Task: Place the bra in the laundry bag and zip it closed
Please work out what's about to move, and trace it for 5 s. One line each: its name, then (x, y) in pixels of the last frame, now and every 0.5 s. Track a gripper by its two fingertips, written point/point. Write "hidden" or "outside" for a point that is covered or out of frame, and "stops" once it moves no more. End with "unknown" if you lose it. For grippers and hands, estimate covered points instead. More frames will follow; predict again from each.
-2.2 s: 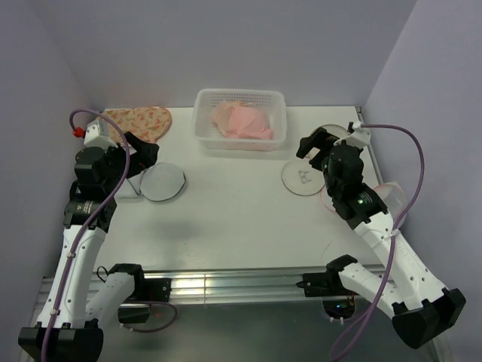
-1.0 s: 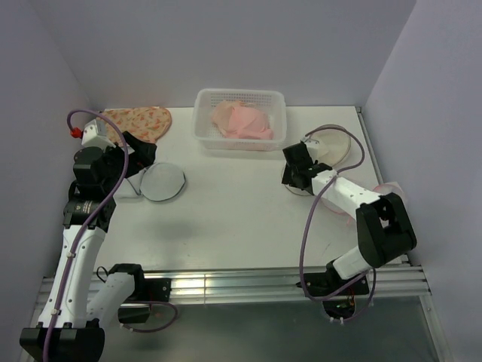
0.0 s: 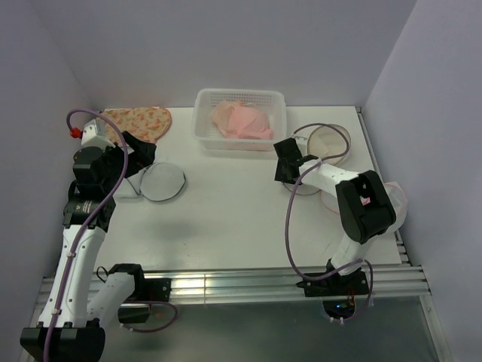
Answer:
beige round mesh laundry bag: (317, 159) (317, 159) (308, 165) (280, 175) (232, 179) (208, 187) (194, 192) stops
robot's right gripper: (282, 178)/(293, 180) (282, 182)/(289, 183) (283, 189)/(283, 189) (254, 189)/(254, 189) (195, 189)/(195, 189) (165, 188)/(175, 189) (188, 135)/(203, 138) (247, 112)/(260, 119) (247, 116)/(262, 121) (250, 123)/(262, 126) (255, 130)/(255, 130)

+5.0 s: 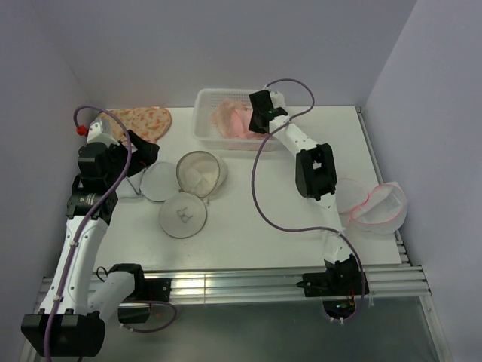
pink bra: (249, 124) (248, 117) (246, 113) (252, 137) (254, 175) (255, 195) (256, 215) (259, 222) (258, 212) (253, 200) (248, 197)
robot's left gripper: (136, 157)/(157, 146) (136, 157)/(157, 146) (136, 157)/(157, 146) (137, 157)/(158, 146) (143, 156)/(162, 146) (171, 177)/(189, 169) (214, 193)/(234, 190) (230, 207)/(251, 207) (235, 212)/(254, 213) (229, 214)/(249, 213) (224, 209)/(243, 207)
robot's right gripper: (255, 130)/(255, 130) (253, 94)/(253, 94) (256, 92)/(256, 92) (270, 107)/(270, 107) (257, 201)/(257, 201) (258, 228)/(258, 228) (264, 245)/(264, 245) (269, 239)/(269, 239) (262, 208)/(262, 208) (258, 196)/(258, 196) (247, 188)/(248, 188)

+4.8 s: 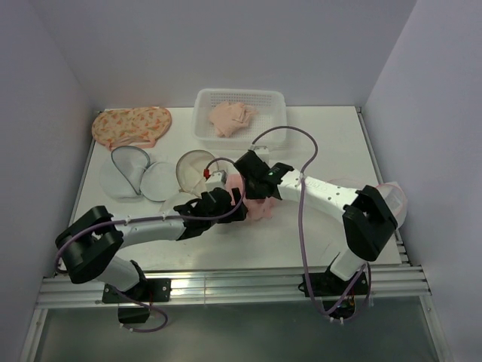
pink bra: (251, 198) (243, 196) (258, 199) (261, 200) (261, 200) (261, 199) (260, 197) (259, 195) (256, 195) stops
robot's left gripper: (227, 211)/(247, 209) (215, 208)/(235, 204) (207, 209)/(227, 205) (209, 204)/(229, 199) (213, 200)/(233, 196) (213, 202)/(233, 198) (217, 201)/(231, 198) (234, 203)/(241, 202) (237, 207)/(247, 206) (225, 208)/(241, 206) (226, 201)/(243, 199)
robot's right gripper: (253, 193)/(253, 193) (239, 184)/(244, 184) (229, 175)/(238, 174) (274, 192)/(286, 197) (292, 201)/(303, 209) (295, 200)/(302, 206) (299, 199)/(299, 199) (294, 180)/(294, 180) (257, 191)/(257, 191) (244, 186)/(246, 187) (254, 175)/(263, 177)

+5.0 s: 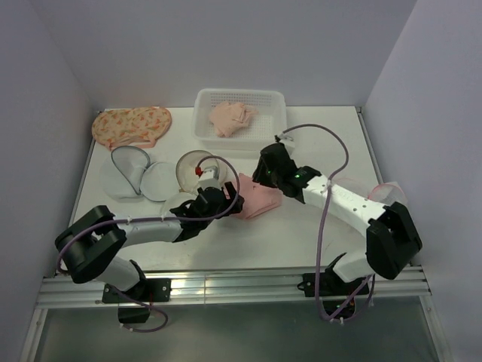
pink bra: (255, 196) (255, 195) (251, 193) (251, 193) (251, 193) (252, 193) (252, 192) (253, 190) (254, 189) (254, 187) (256, 179)
robot's left gripper: (226, 201)/(243, 199) (234, 194)/(245, 192) (235, 192)/(242, 191) (237, 192)/(244, 191) (238, 193)/(245, 192) (238, 193)/(245, 192) (217, 189)/(231, 186) (171, 228)/(183, 218) (164, 238)/(174, 226) (164, 232)/(171, 224) (175, 219)/(175, 219)
robot's right gripper: (255, 175)/(263, 177) (268, 180)/(284, 186) (257, 186)/(273, 193) (255, 185)/(270, 193) (253, 185)/(267, 192) (258, 194)/(260, 195) (261, 194)/(261, 194) (262, 191)/(263, 192) (262, 189)/(263, 189) stops

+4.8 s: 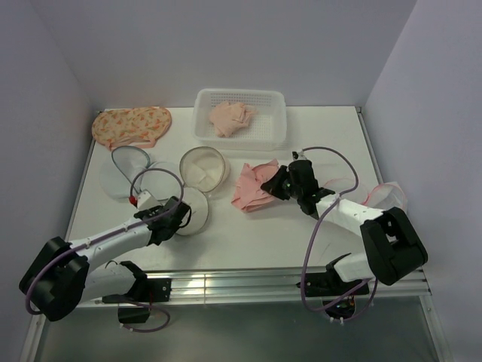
beige round mesh laundry bag: (197, 189) (209, 187) (222, 185) (224, 187) (221, 187) (221, 187) (220, 188) (220, 188) (219, 189) (206, 187) (190, 184)
pink bra: (255, 186) (256, 169) (257, 151) (237, 165) (228, 180) (228, 184) (228, 186) (233, 184) (237, 185) (231, 182) (220, 180)
robot's left gripper: (171, 225)/(171, 225) (183, 194)/(183, 194) (198, 195)/(198, 195) (196, 192)/(196, 192) (194, 187)/(194, 187) (199, 188)/(199, 188) (200, 183)/(200, 183) (194, 181)/(194, 181) (186, 178)/(186, 178) (161, 180)/(161, 180) (136, 174)/(136, 174)
robot's right gripper: (263, 187)/(263, 187) (269, 175)/(270, 175) (272, 146)/(273, 146) (232, 165)/(233, 165) (243, 181)/(243, 181) (228, 176)/(229, 176) (226, 186)/(227, 186) (232, 180)/(247, 180) (239, 161)/(258, 164) (251, 140)/(265, 144) (234, 115)/(248, 119)

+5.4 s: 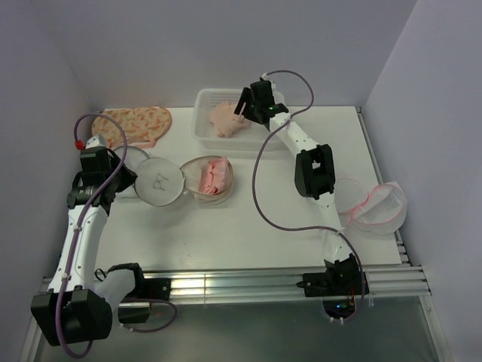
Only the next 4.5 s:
peach bra: (230, 118) (230, 118) (229, 118) (227, 118) (233, 112) (250, 103) (265, 132) (270, 189) (272, 208) (273, 208)
robot's left gripper: (135, 174)/(135, 174) (137, 173)/(143, 169) (137, 173)/(145, 167) (139, 173)/(146, 168) (141, 172)/(147, 167) (144, 170)/(149, 166) (164, 166)/(171, 163) (191, 175)/(198, 173) (222, 190)/(230, 190) (247, 204)/(255, 205)
robot's right gripper: (235, 112)/(250, 117) (233, 113)/(248, 118) (228, 118)/(240, 121) (233, 120)/(233, 120) (235, 107)/(235, 107) (247, 66)/(247, 66) (267, 84)/(267, 84) (273, 169)/(273, 169) (278, 194)/(295, 201) (279, 207)/(295, 214)

